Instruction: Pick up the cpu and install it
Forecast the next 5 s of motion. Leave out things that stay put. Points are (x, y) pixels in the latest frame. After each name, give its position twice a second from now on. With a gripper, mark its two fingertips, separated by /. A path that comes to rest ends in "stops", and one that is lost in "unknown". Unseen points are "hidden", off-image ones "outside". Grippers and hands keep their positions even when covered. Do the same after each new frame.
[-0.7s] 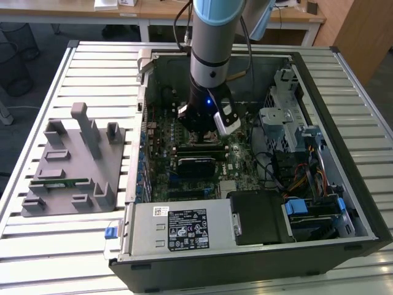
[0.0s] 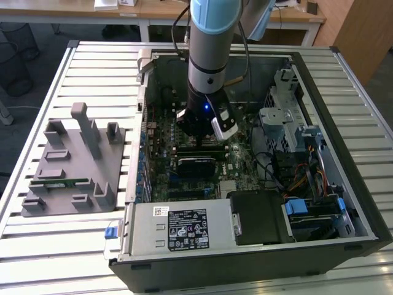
black robot gripper: (198, 145)/(201, 145) (196, 147)/(199, 147) (194, 148)/(197, 148) (192, 148)/(195, 148) (190, 148)/(193, 148) (189, 148)/(192, 148) stops

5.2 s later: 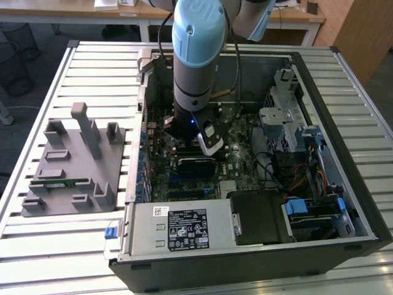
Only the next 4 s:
black robot gripper: (187, 148)/(190, 148) (187, 147)/(190, 147) (187, 147)/(190, 147) (186, 146)/(190, 146) (186, 145)/(189, 145) (185, 141)/(189, 141) (185, 140)/(189, 140) (185, 137)/(189, 137) (185, 133)/(189, 133)

